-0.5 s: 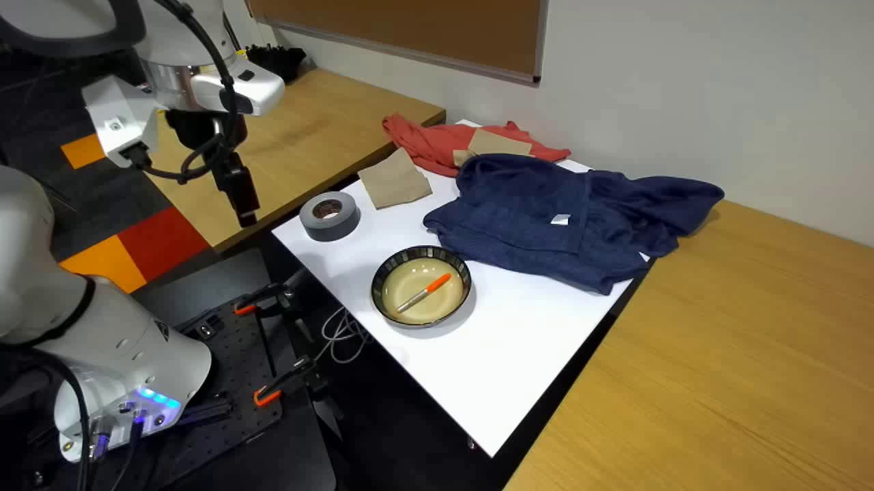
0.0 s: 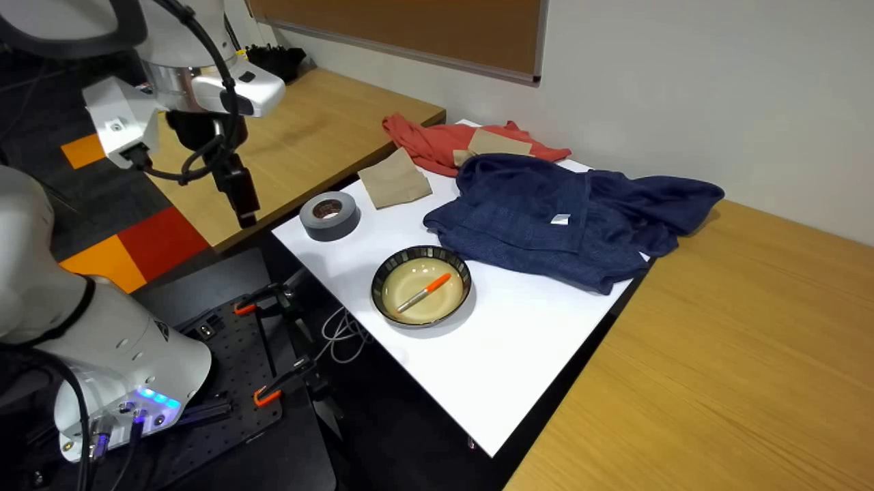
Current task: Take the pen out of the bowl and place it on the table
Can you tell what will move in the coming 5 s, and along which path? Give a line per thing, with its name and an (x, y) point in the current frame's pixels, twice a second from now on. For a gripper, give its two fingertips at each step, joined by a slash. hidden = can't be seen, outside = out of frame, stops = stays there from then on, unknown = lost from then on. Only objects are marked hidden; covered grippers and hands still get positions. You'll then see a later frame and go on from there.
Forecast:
gripper: (251, 223)/(229, 190) (294, 205)/(271, 176) (362, 217)/(337, 193) (393, 254)/(369, 229) (397, 258)/(373, 234) (414, 268)/(388, 246) (432, 283)/(405, 262) (440, 298)/(413, 277) (433, 306)/(413, 289) (426, 301)/(421, 297) (431, 290)/(427, 287)

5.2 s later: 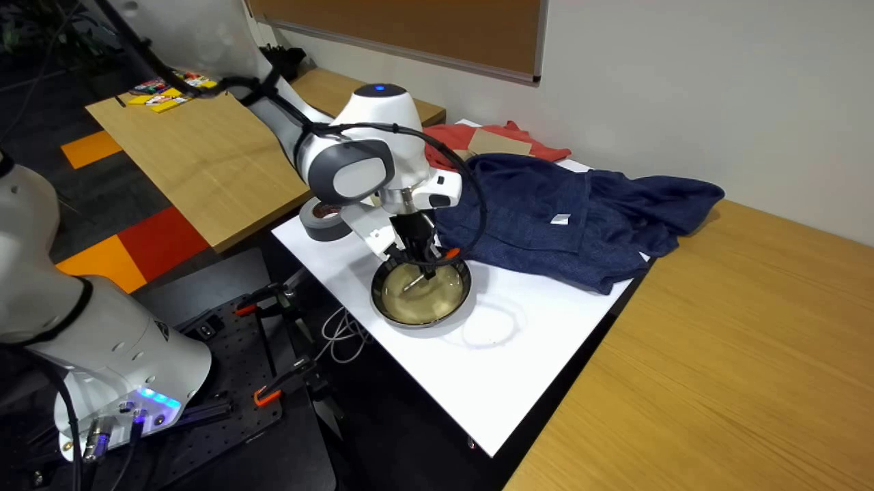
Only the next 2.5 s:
orange and gray pen: (432, 270) (409, 254) (387, 238) (366, 223) (373, 227) (380, 232)
gripper: (431, 277)/(427, 273) (409, 236)/(405, 233) (380, 217)/(376, 215) (375, 214)/(371, 214) (383, 223)/(378, 223) (392, 225)/(374, 225)

